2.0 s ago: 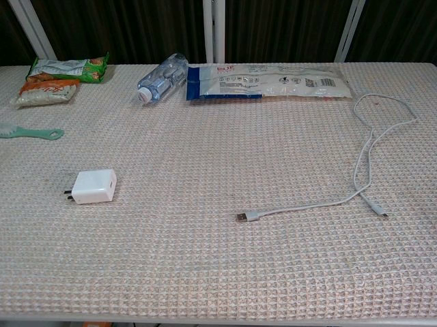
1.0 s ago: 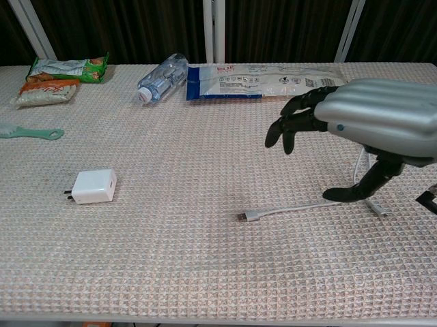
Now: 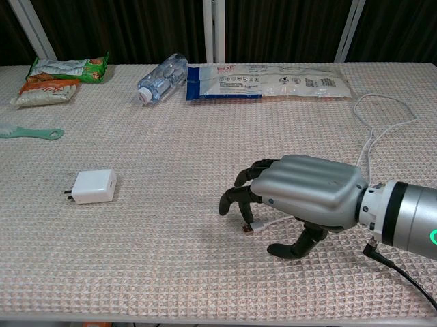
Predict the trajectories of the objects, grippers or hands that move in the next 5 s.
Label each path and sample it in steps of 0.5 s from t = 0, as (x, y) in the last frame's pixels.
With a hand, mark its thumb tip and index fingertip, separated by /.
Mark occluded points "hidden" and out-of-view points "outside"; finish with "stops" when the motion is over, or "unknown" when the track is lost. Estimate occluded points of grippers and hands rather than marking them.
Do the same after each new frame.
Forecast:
white USB cable: (354, 168) (355, 169) (355, 169) (355, 169) (355, 169) (355, 169) (355, 169) (356, 168) (358, 157) (362, 141) (366, 134)
left robot hand: outside outside outside outside outside outside outside outside outside (0, 150)/(36, 93) (50, 198)/(94, 139)
right robot hand: (270, 249)/(223, 213) (289, 236)/(249, 204) (281, 235)/(262, 220) (277, 239)/(260, 227) (279, 239)/(262, 228) (276, 239)/(260, 229) (273, 239)/(260, 230) (273, 236)/(262, 230) (281, 193)/(270, 183) (303, 136)/(292, 125) (314, 99)/(302, 89)

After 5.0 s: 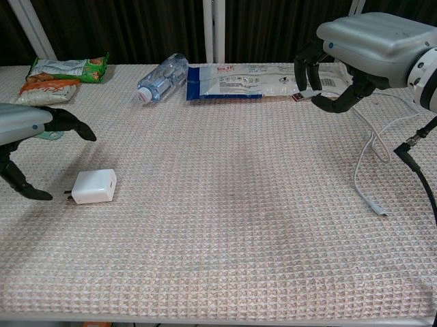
white USB cable: (366, 134) (368, 134) (369, 135) (369, 136) (368, 136) (352, 132) (319, 124) (294, 117) (289, 116) (285, 115) (284, 116)
white wall charger: (93, 187) (93, 187) (97, 181) (97, 181) (98, 169) (100, 130) (112, 92) (128, 74) (135, 71) (140, 71) (140, 73)
left robot hand: (50, 198)/(94, 139) (79, 202)/(115, 143) (84, 197)/(111, 155) (89, 196)/(113, 163) (94, 184)/(111, 155) (100, 145)/(106, 116) (114, 107)/(109, 77) (132, 88)/(122, 59) (141, 85)/(128, 55) (146, 85)/(133, 55) (146, 87)/(134, 57)
right robot hand: (314, 99)/(302, 89) (320, 101)/(309, 91) (323, 106)/(312, 97) (323, 110)/(312, 101) (320, 111)/(309, 102) (284, 104)/(273, 94) (231, 90)/(221, 80) (194, 81)/(186, 72) (189, 78)/(181, 67) (181, 77)/(174, 66) (180, 79)/(173, 68)

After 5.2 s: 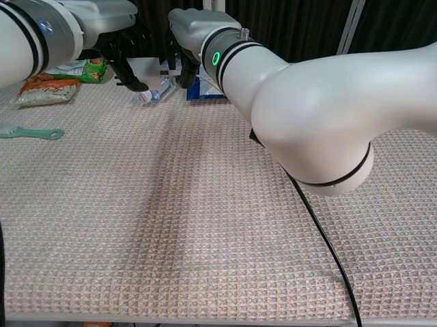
white wall charger: (141, 74) (141, 76) (142, 79) (143, 82) (143, 83) (144, 83) (144, 82) (142, 83) (141, 84) (139, 86) (135, 86)
left robot hand: (146, 88)/(134, 57) (147, 91)/(135, 60) (147, 93)/(138, 63) (147, 96)/(139, 65) (146, 98)/(141, 67) (148, 98)/(141, 67) (149, 96)/(140, 65) (147, 97)/(139, 66) (145, 99)/(139, 67) (144, 101)/(138, 69) (140, 101)/(133, 69)
right robot hand: (179, 80)/(172, 69) (177, 81)/(171, 71) (175, 84)/(169, 73) (172, 86)/(166, 76) (172, 88)/(167, 78) (173, 92)/(168, 78) (177, 94)/(171, 77) (178, 89)/(175, 78) (175, 88)/(174, 80) (173, 90)/(170, 81) (180, 96)/(173, 74)

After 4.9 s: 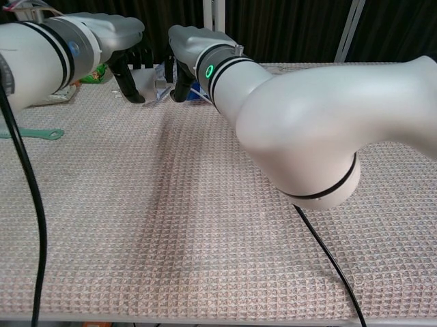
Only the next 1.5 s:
white USB cable: (281, 119) (277, 124) (277, 131) (279, 134)
white wall charger: (137, 85) (122, 103) (115, 133) (120, 140)
left robot hand: (143, 100)/(137, 68) (126, 117)/(121, 88) (69, 131)/(68, 101) (0, 119)/(3, 80)
right robot hand: (173, 94)/(169, 82) (224, 94)/(216, 61) (317, 76)/(314, 52) (387, 61)/(379, 33)

